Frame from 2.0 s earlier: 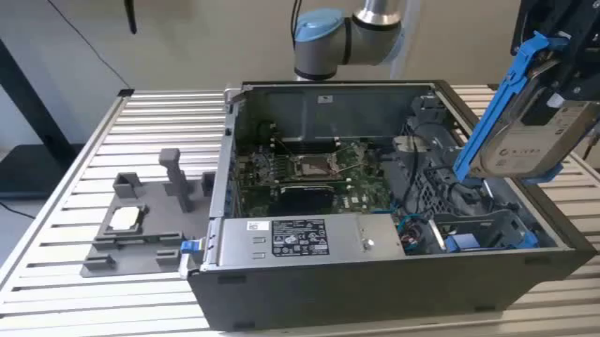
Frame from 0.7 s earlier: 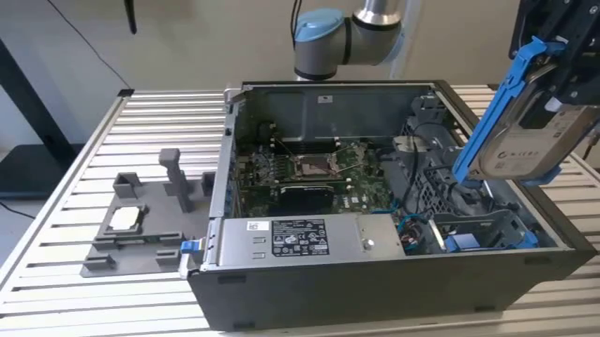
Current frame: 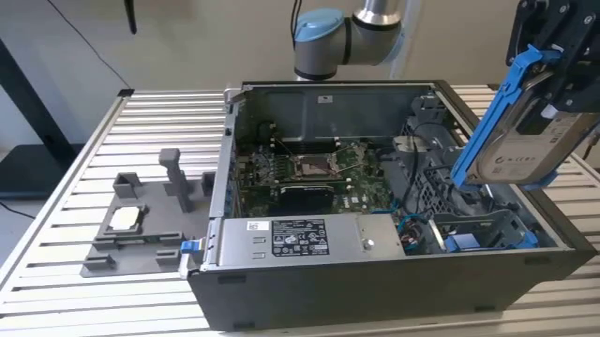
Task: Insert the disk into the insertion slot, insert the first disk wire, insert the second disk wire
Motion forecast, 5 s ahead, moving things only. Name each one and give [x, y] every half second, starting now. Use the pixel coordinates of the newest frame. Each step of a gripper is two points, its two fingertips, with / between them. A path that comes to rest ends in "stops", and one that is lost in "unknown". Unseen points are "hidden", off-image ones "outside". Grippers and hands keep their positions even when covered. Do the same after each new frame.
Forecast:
hard disk in blue caddy: [535, 125] [534, 129] [532, 132] [531, 134] [529, 137] [528, 139] [527, 141] [526, 142] stops
gripper: [513, 118]/[527, 132] [511, 122]/[525, 135] [509, 125]/[523, 139] [507, 128]/[521, 141] [506, 130]/[519, 144] [505, 132]/[518, 146] [504, 134]/[517, 148] stops

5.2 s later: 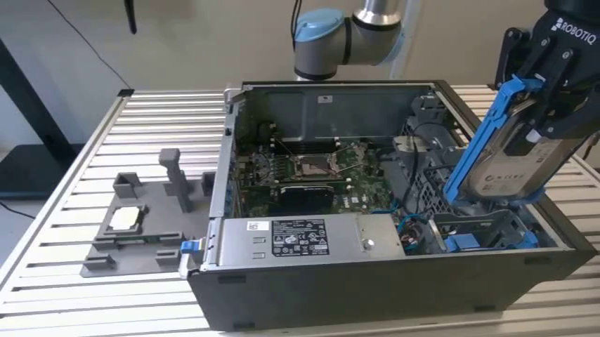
hard disk in blue caddy: [523, 146] [522, 148] [521, 151] [520, 154] [519, 157] [518, 159] [518, 160] [516, 163] [513, 168] [510, 173] [508, 177]
gripper: [501, 138]/[514, 152] [500, 139]/[513, 153] [499, 142]/[511, 156] [497, 146]/[510, 160] [496, 150]/[509, 164] [495, 154]/[507, 168] [495, 154]/[508, 168] [494, 157]/[506, 171] [491, 162]/[503, 176] [489, 167]/[501, 181] [487, 171]/[498, 185]

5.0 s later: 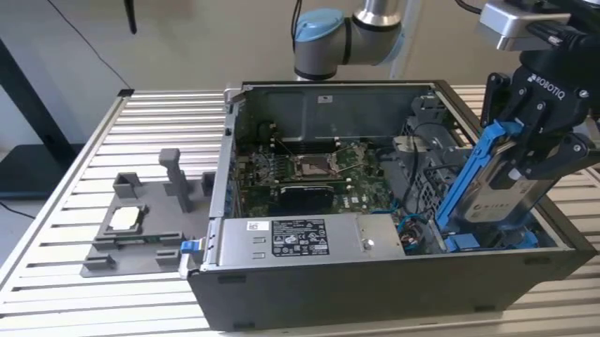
hard disk in blue caddy: [508, 177] [505, 183] [502, 189] [500, 193] [498, 196] [496, 199] [495, 202] [492, 206] [486, 216] [480, 227] [475, 237]
gripper: [487, 171]/[498, 185] [484, 175]/[495, 189] [481, 180]/[491, 194] [477, 185]/[488, 199] [474, 189]/[485, 204] [474, 191]/[484, 205] [474, 191]/[484, 205] [474, 190]/[484, 205] [470, 184]/[489, 210] stops

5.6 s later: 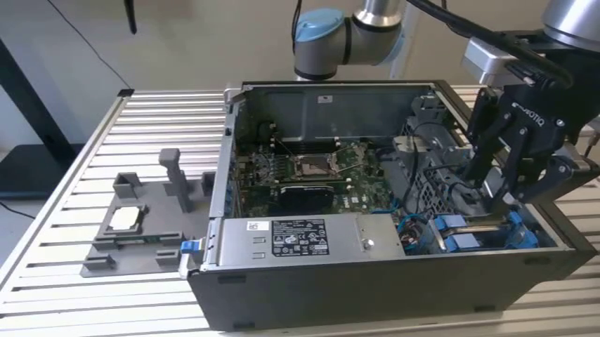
gripper: [472, 177]/[494, 207] [474, 173]/[496, 203] [474, 171]/[497, 201] [473, 167]/[495, 196] [470, 160]/[491, 188] [466, 155]/[486, 183] [465, 154]/[485, 182] [462, 154]/[481, 182] [459, 153]/[477, 180] stops

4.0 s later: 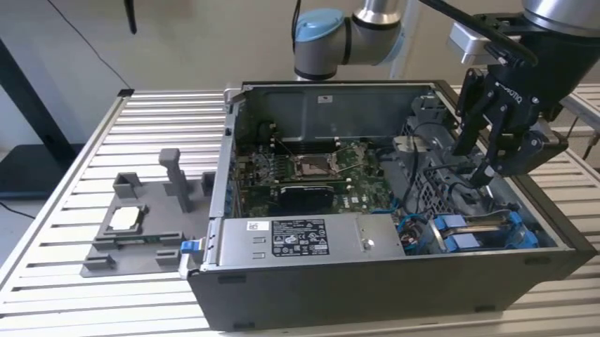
gripper: [459, 153]/[477, 180] [459, 153]/[477, 180] [460, 157]/[474, 178] [463, 162]/[471, 174] stops

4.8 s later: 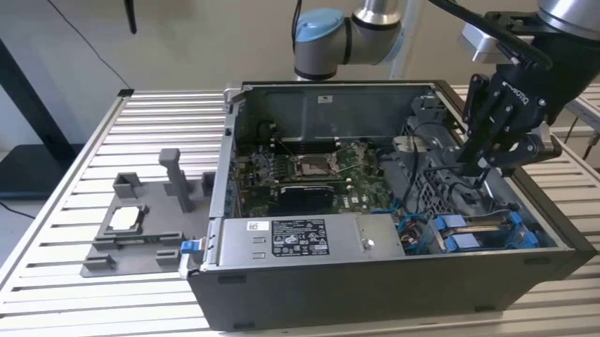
black disk wire: [442, 168] [442, 169] [443, 169] [443, 170] [444, 170] [447, 170] [452, 170] [457, 169] [460, 168] stops
gripper: [463, 159]/[470, 172] [463, 160]/[470, 172] [465, 163]/[468, 168] [465, 163]/[468, 168] [467, 167]/[470, 172] [472, 173]/[476, 178] [480, 175]/[484, 180] [487, 177]/[491, 182] [491, 179]/[495, 184] [492, 182]/[496, 187] [494, 185]/[498, 190]

